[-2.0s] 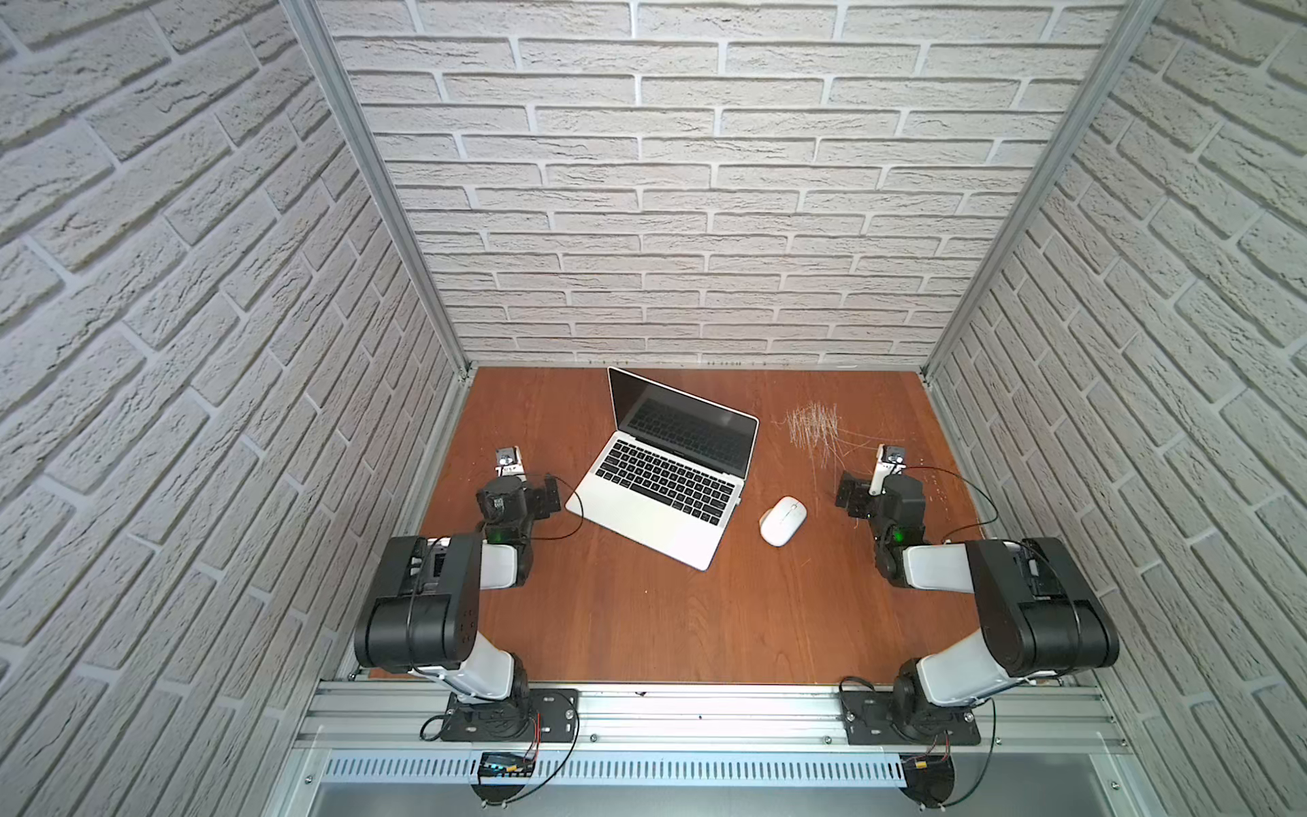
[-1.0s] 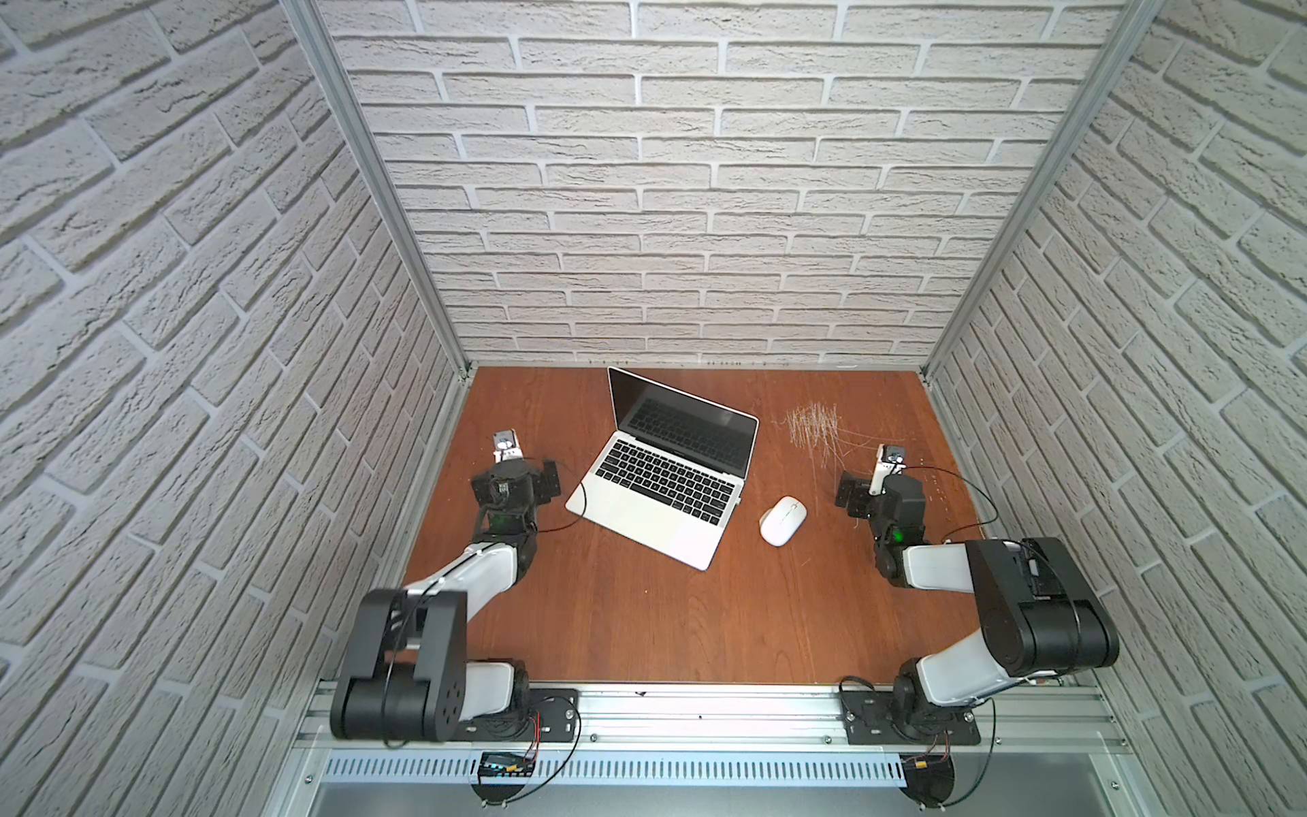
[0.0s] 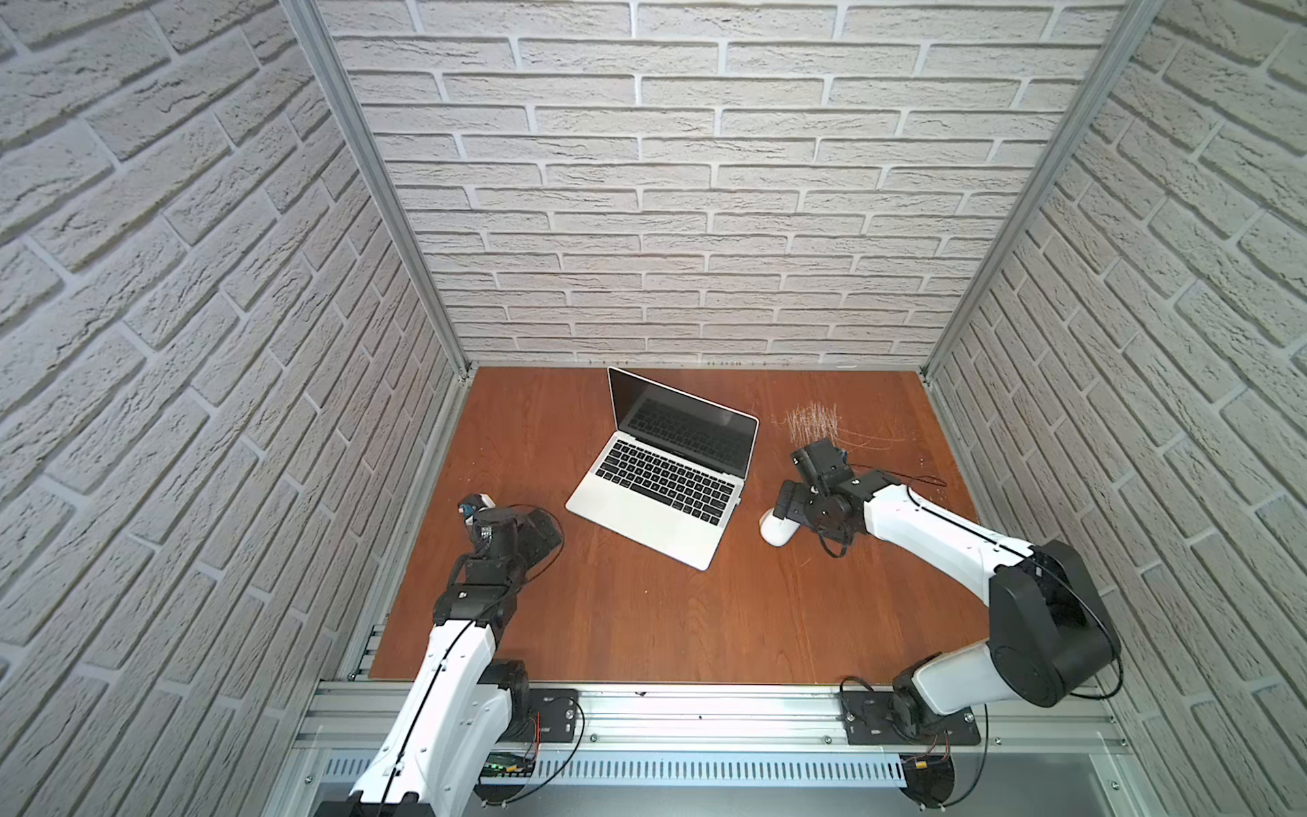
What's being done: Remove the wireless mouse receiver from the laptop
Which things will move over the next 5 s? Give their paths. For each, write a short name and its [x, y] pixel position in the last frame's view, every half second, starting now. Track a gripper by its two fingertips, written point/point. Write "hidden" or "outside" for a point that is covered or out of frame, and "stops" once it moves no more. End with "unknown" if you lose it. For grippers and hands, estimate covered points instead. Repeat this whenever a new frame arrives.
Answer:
white wireless mouse: [782, 521] [782, 521] [782, 522] [786, 521] [775, 516] [769, 515] [766, 513] hidden [772, 570] [765, 575] [762, 579]
left gripper: [545, 519]/[560, 539] [547, 521]/[560, 541] [553, 519]/[565, 540] [611, 521]/[607, 549] [728, 545]/[734, 564] [758, 527]/[778, 544] [755, 516]/[778, 531] [740, 528]/[763, 545] [758, 561]/[780, 576] [758, 573]/[782, 591] [752, 576]/[778, 592]
right gripper: [778, 513]/[792, 494] [759, 509]/[804, 533] [763, 513]/[800, 535] [778, 507]/[801, 531] [768, 500]/[789, 529] [767, 503]/[786, 529] [768, 499]/[785, 528] [789, 488]/[812, 522] [811, 501]/[839, 536] [815, 511]/[843, 546] [813, 516]/[842, 551]

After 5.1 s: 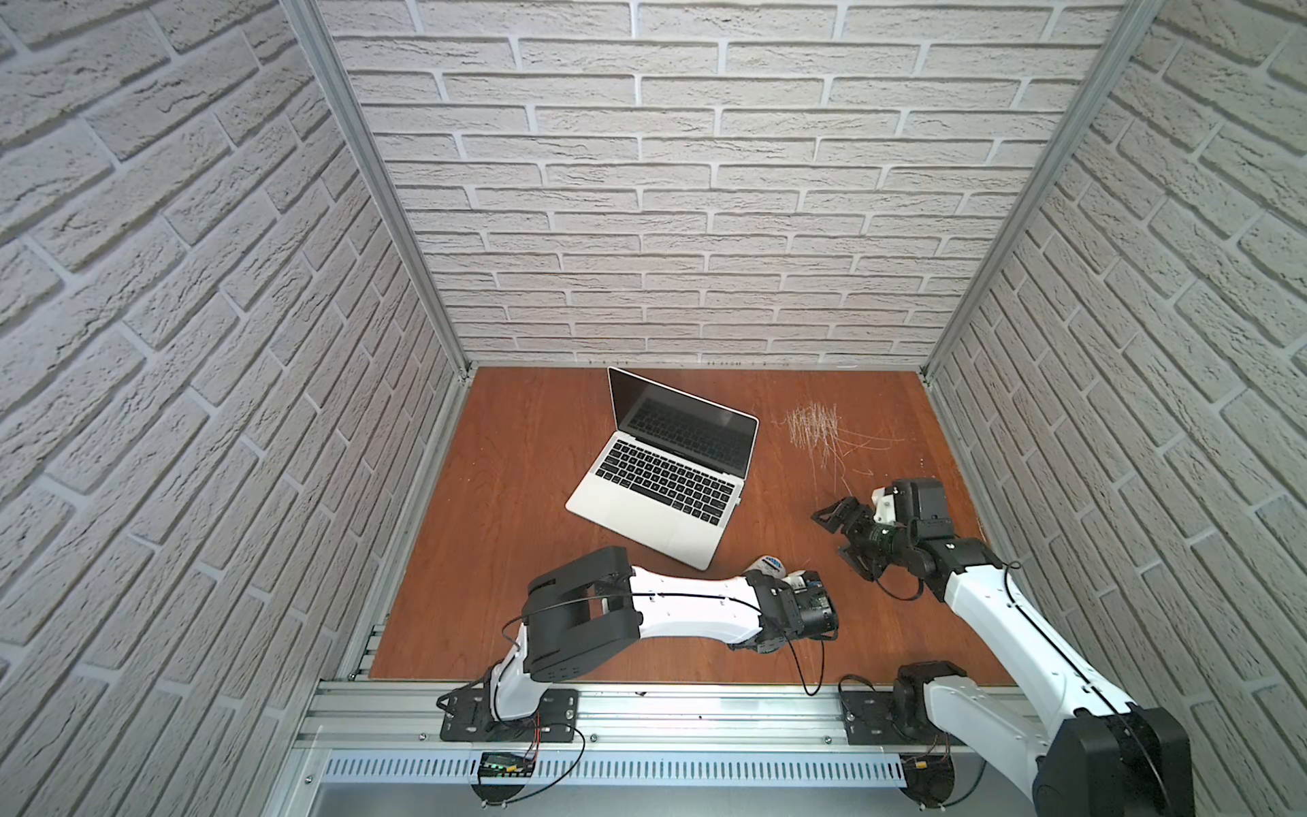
left gripper: [752, 576]/[778, 592] [746, 574]/[778, 596] [723, 564]/[736, 587] [621, 553]/[634, 567] [630, 540]/[640, 552] [636, 532]/[644, 542] [638, 524]/[646, 534] [631, 517]/[639, 527] [607, 502]/[615, 512] stops
right gripper: [813, 517]/[841, 551] [811, 521]/[841, 553] [799, 494]/[822, 510] [747, 495]/[757, 515] [744, 508]/[752, 522] [737, 500]/[740, 512] stops

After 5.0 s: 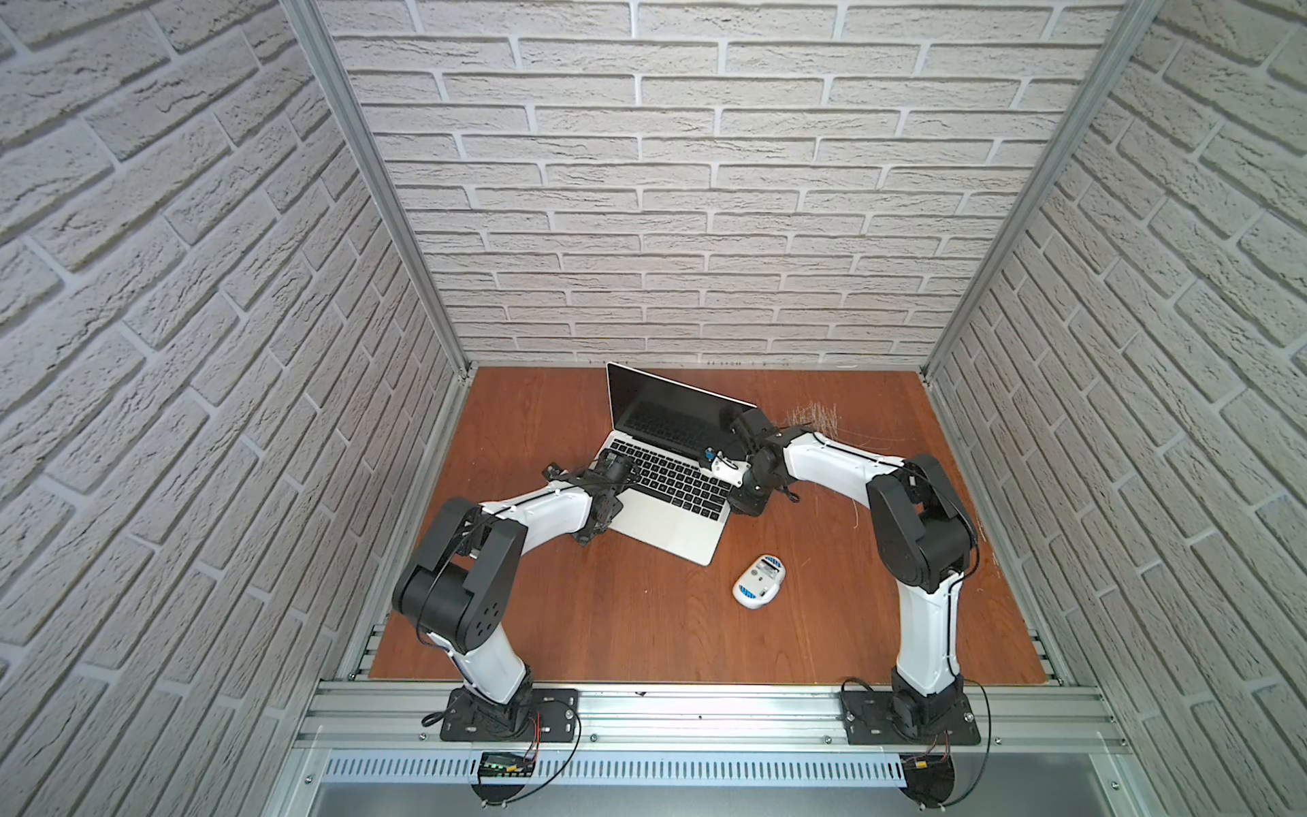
left gripper: [609, 496]/[617, 507] [609, 496]/[617, 507] [609, 496]/[617, 507] [609, 496]/[617, 507] [609, 496]/[617, 507] [608, 502]/[616, 512] [613, 526]/[621, 536] [652, 559]/[658, 574] [698, 568]/[700, 589] [739, 556]/[743, 578] [754, 567]/[757, 596]
right gripper: [735, 498]/[733, 509] [735, 498]/[733, 506] [735, 498]/[733, 504] [735, 498]/[733, 504] [737, 500]/[735, 506] [748, 506]/[746, 512] [763, 513]/[761, 519] [778, 530]/[777, 536] [787, 549]/[787, 555] [783, 565]/[783, 571] [776, 567]/[776, 573]

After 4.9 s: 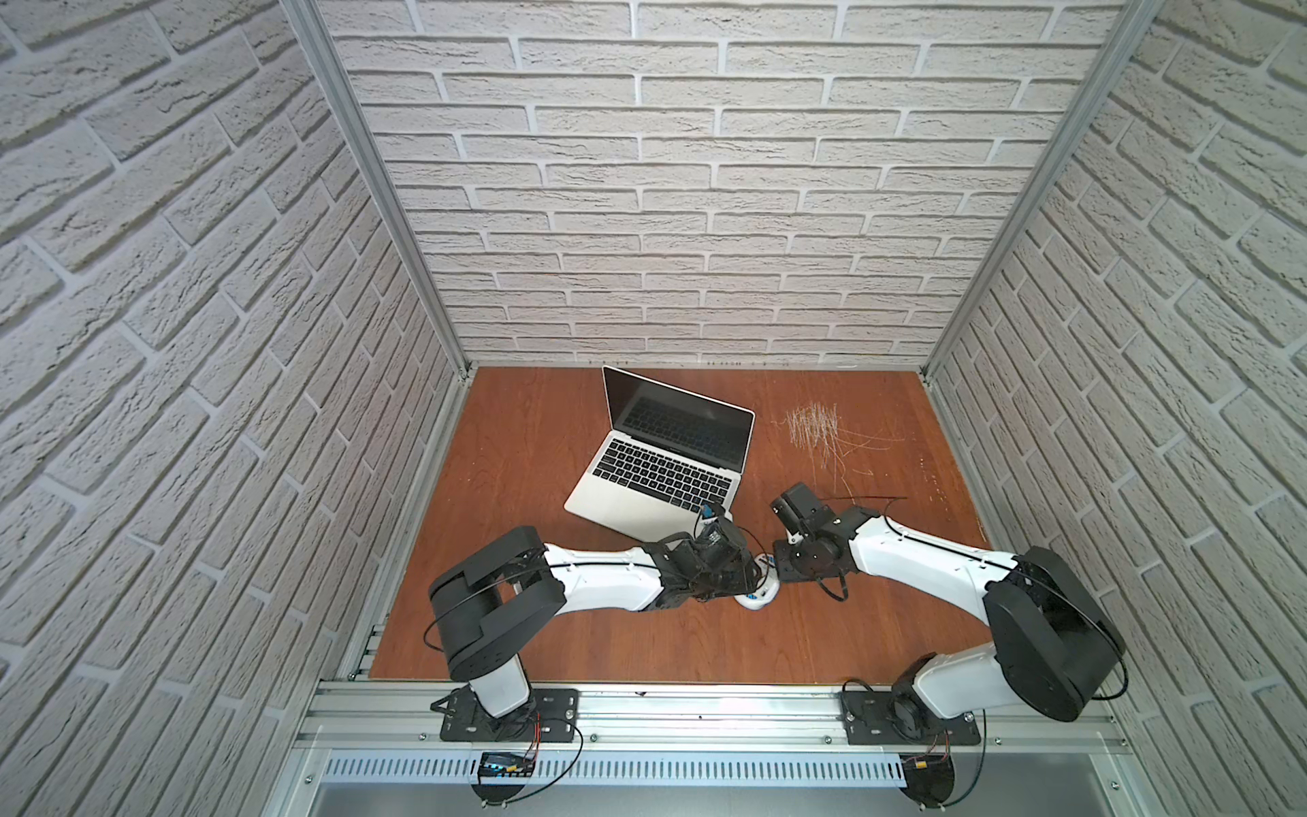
left gripper: [754, 566]/[756, 594] [757, 572]/[763, 604] [754, 575]/[757, 608] [731, 579]/[737, 606] [742, 572]/[748, 600] [748, 573]/[752, 597] [751, 571]/[756, 594] [749, 569]/[755, 592] [747, 568]/[754, 590] [731, 568]/[737, 590] [719, 576]/[725, 598]
right gripper: [778, 568]/[778, 574] [769, 564]/[769, 570] [749, 547]/[749, 553] [749, 545]/[749, 551] [748, 546]/[748, 552] [749, 549]/[749, 556] [751, 549]/[751, 555] [763, 550]/[763, 557] [792, 560]/[792, 566] [794, 564]/[796, 570] [774, 582]/[776, 588]

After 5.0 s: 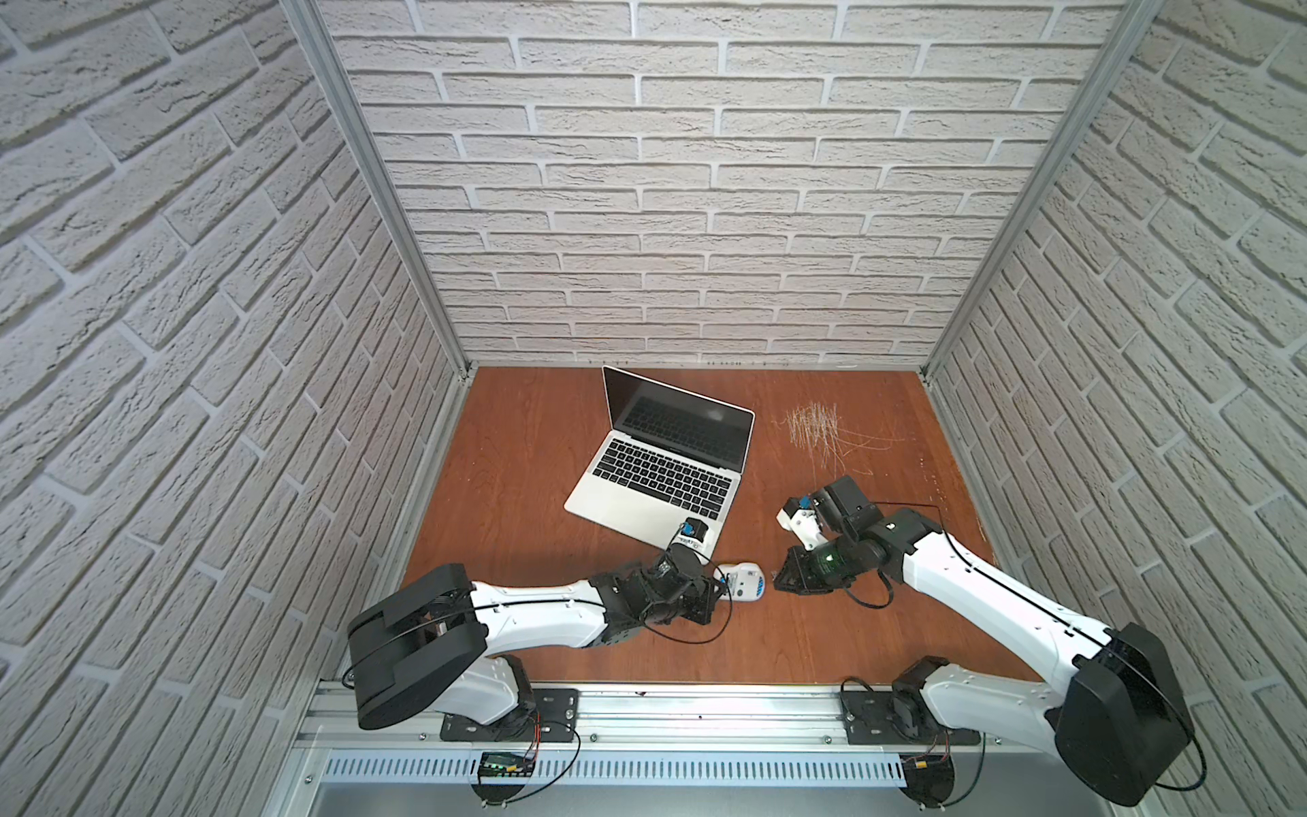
small USB receiver: [776, 586] [761, 590] [757, 588] [756, 588] [755, 588] [753, 585] [752, 581] [753, 574] [759, 556] [762, 545] [753, 566]
right gripper: [774, 582]/[776, 588] [759, 586]/[763, 592] [755, 584]/[759, 590] [754, 584]/[758, 590] [753, 584]/[757, 590] [751, 581]/[755, 587] [749, 577]/[754, 583] [751, 570]/[755, 576] [758, 552]/[761, 558] [762, 541]/[764, 547] [753, 562]/[755, 568]

